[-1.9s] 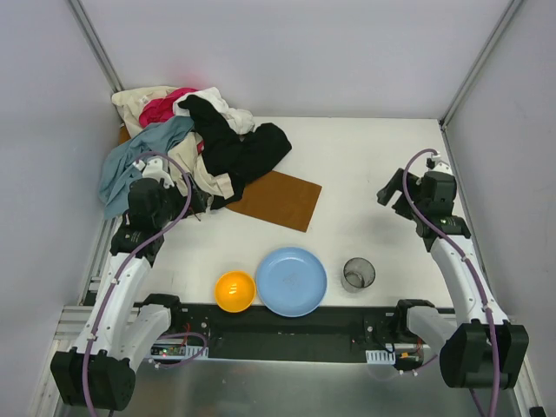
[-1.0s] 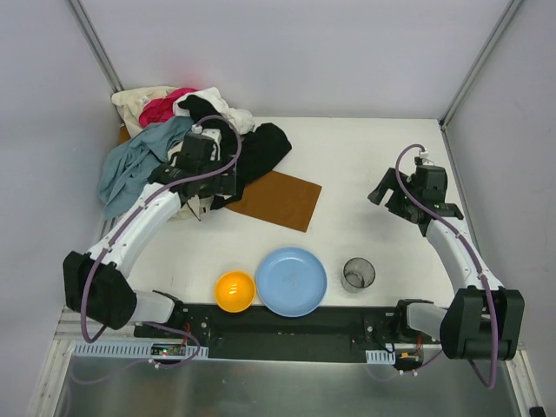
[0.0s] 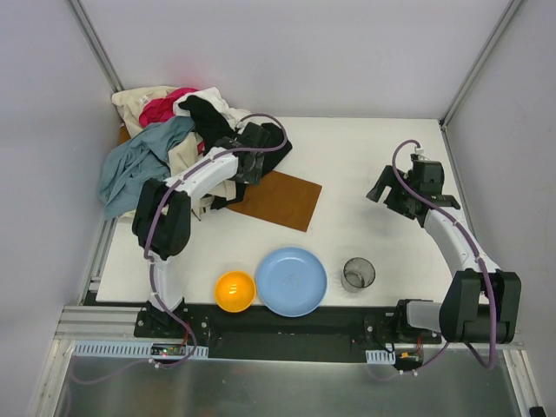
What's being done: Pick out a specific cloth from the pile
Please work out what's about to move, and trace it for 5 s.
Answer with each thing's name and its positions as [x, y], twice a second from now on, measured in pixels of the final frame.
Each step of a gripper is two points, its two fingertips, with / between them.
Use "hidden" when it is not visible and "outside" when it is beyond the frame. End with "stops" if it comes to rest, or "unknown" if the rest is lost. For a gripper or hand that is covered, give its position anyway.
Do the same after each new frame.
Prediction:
black garment: [236, 149] [238, 149] [240, 149] [236, 132] [195, 116] [178, 142] [179, 151] [178, 151] [174, 151] stops
cream jacket with black lining: [185, 169] [185, 169] [184, 168] [180, 168] [173, 170] [171, 177] stops
grey-blue cloth: [139, 162] [139, 162] [139, 162] [137, 168] [136, 175] [134, 183] [132, 186] [129, 187] stops
robot's left gripper: [222, 175]/[250, 180] [227, 184]/[242, 186] [235, 183]/[235, 184] [230, 148]/[231, 148] [154, 117]/[155, 117] [143, 167]/[144, 166] [139, 185]/[150, 175] [144, 191]/[166, 171] [176, 224]/[192, 202] [196, 207]/[209, 187] [196, 196]/[209, 177]
robot's right gripper: [370, 195]/[396, 200] [368, 199]/[394, 204] [365, 200]/[390, 204] [363, 200]/[389, 204] [363, 200]/[388, 204] [358, 202]/[383, 205] [357, 202]/[382, 204] [355, 201]/[380, 203] [349, 203]/[374, 204] stops

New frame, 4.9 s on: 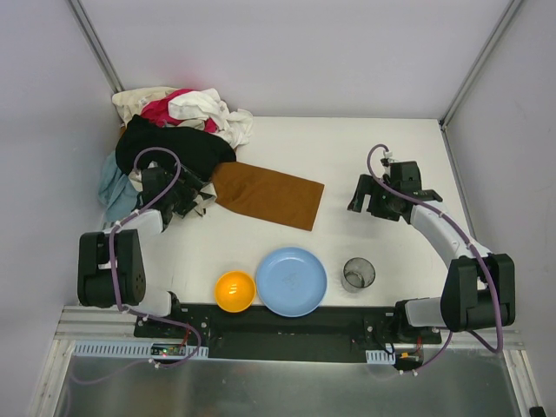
black garment: [174, 150] [174, 148] [172, 142] [159, 111] [146, 87] [142, 96] [142, 96] [141, 97] [140, 97] [139, 99] [137, 101]
cream jacket with black lining: [170, 180] [170, 180] [169, 178] [169, 171] [170, 167] [168, 173] [165, 173] [163, 172] stops
grey-blue cloth: [126, 187] [125, 185] [124, 182] [129, 179] [133, 178] [133, 182] [134, 184] [132, 183] [130, 182] [127, 182] [124, 182]
bright pink cloth: [172, 110] [172, 110] [172, 110] [185, 107] [197, 106] [200, 115] [201, 116] stops
robot's left gripper: [196, 198]/[209, 179] [197, 183]/[202, 177] [196, 172]/[196, 172] [165, 119]/[165, 119] [150, 138]/[150, 138] [149, 169]/[163, 156] [144, 165]/[165, 145] [157, 182]/[181, 165] [168, 164]/[196, 155] [176, 161]/[201, 156] [181, 163]/[187, 162]

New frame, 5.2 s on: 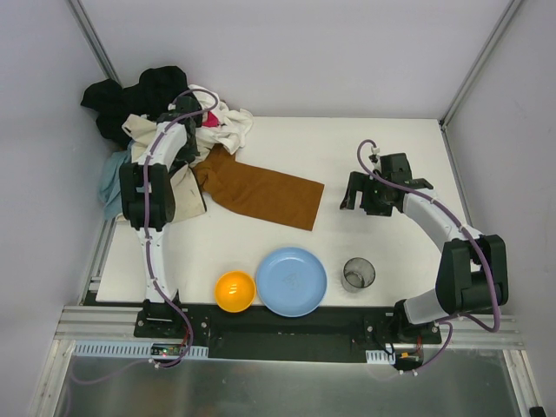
brown trousers: [249, 184] [247, 182] [247, 181] [247, 181] [247, 181] [246, 181] [244, 183] [257, 182] [286, 172] [306, 163] [309, 170]
black garment: [136, 102] [130, 94] [124, 93] [125, 94] [127, 95] [127, 96] [127, 96] [127, 97] [127, 101] [131, 117] [136, 140]
cream jacket with black lining: [162, 169] [156, 155] [153, 155] [153, 157] [156, 159] [157, 160] [158, 160] [167, 163] [192, 167] [206, 172] [221, 178]
grey-blue cloth: [124, 182] [122, 176] hidden hidden hidden hidden [139, 175] [148, 183] [179, 205] [200, 208] [214, 210]
white cloth: [218, 123] [215, 118] [204, 116] [199, 119] [200, 120] [200, 121] [201, 122] [204, 121] [205, 115] [210, 113] [219, 112]
bright pink cloth: [204, 118] [196, 104] [173, 91] [168, 94] [172, 98] [174, 102] [175, 104] [175, 105] [170, 105] [175, 105] [195, 106]
robot's left gripper: [185, 162]/[185, 162] [175, 139]/[175, 139] [145, 123]/[146, 123] [141, 126]/[141, 126] [145, 131]/[146, 131] [148, 136]/[148, 136] [149, 139]/[149, 138] [149, 143]/[150, 143] [148, 150]/[148, 150] [144, 157]/[159, 151] [194, 155]/[225, 154]
robot's right gripper: [343, 207]/[367, 205] [334, 201]/[358, 197] [285, 185]/[307, 177] [241, 173]/[261, 167] [215, 171]/[234, 172] [202, 176]/[221, 180] [212, 180]/[212, 180] [232, 166]/[232, 166] [286, 148]/[286, 148] [311, 135]/[311, 135] [314, 157]/[314, 157]

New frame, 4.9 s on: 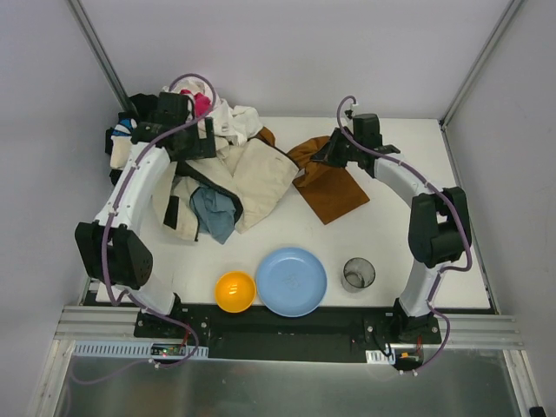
black garment: [135, 139] [136, 145] [136, 145] [136, 145] [134, 148] [132, 156] stops
cream jacket with black lining: [222, 179] [217, 173] [215, 174] [211, 173] [195, 177] [184, 179] stops
grey-blue cloth: [214, 209] [218, 212] [218, 212] [218, 212] [218, 208] [222, 212] stops
bright pink cloth: [194, 104] [204, 119] [206, 122] [206, 122] [188, 110] [167, 120] stops
robot's left gripper: [183, 154]/[214, 151] [260, 162]/[288, 172] [285, 170]/[305, 180] [275, 168]/[275, 168] [167, 142]/[167, 142] [133, 164]/[136, 163] [136, 168]/[137, 167] [142, 171]/[142, 171] stops
robot's right gripper: [314, 156]/[314, 156] [315, 161]/[315, 161] [316, 164]/[316, 164] [316, 165]/[316, 165] [342, 164]/[342, 164] [356, 165]/[372, 168] [314, 134]/[339, 130] [262, 159]/[283, 154] [277, 160]/[298, 160] [249, 162]/[267, 161] [258, 161]/[258, 161]

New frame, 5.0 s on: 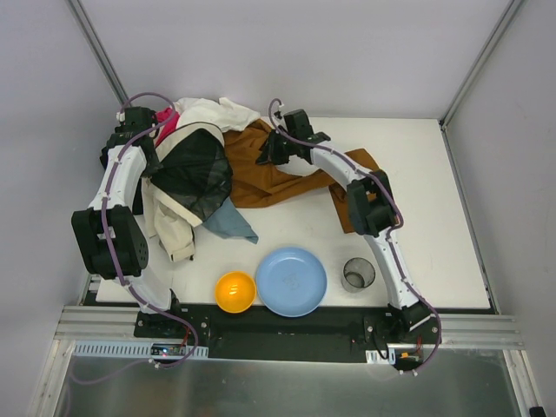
brown trousers: [302, 175] [319, 165] [356, 146] [396, 131] [423, 155] [410, 179] [402, 195] stops
black garment: [132, 156] [156, 145] [158, 145] [158, 145] [158, 146] [157, 151] stops
cream jacket with black lining: [186, 182] [196, 184] [196, 189] [196, 189] [199, 189] [205, 190] stops
grey-blue cloth: [225, 215] [241, 215] [247, 220] stops
white cloth: [216, 114] [236, 116] [247, 125] [248, 126] stops
bright pink cloth: [165, 123] [191, 127] [196, 129] stops
robot's left gripper: [146, 173]/[146, 173] [144, 175]/[144, 175] [138, 178]/[138, 178] [140, 177]/[140, 177] [146, 177]/[146, 177] [147, 163]/[156, 160] [150, 141]/[179, 131] [171, 141]/[196, 137] [180, 161]/[203, 156] [177, 183]/[204, 179] [176, 202]/[205, 200]
robot's right gripper: [259, 158]/[259, 158] [295, 111]/[295, 111] [364, 68]/[364, 68] [439, 50]/[439, 50] [457, 82]/[457, 82] [424, 140]/[424, 140] [400, 171]/[403, 172] [390, 158]/[417, 164] [383, 156]/[413, 159] [378, 188]/[408, 189] [384, 210]/[416, 211]

